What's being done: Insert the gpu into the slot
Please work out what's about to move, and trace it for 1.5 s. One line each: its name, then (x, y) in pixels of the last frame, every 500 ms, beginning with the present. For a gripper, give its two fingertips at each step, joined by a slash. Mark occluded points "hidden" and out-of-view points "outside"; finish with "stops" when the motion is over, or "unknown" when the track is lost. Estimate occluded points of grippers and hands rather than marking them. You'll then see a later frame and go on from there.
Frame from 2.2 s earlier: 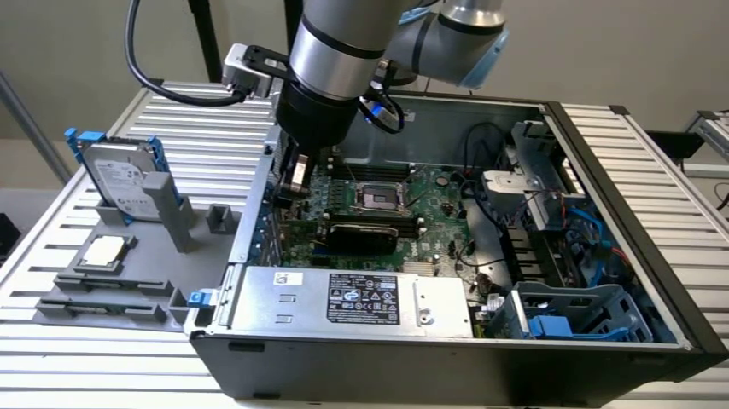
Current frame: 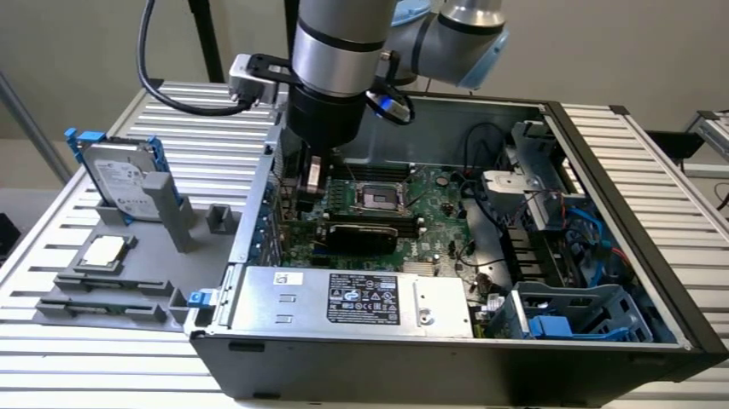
gripper: (305, 205)/(305, 205) (321, 206)/(321, 206) (335, 207)/(335, 207) (339, 207)/(339, 207)

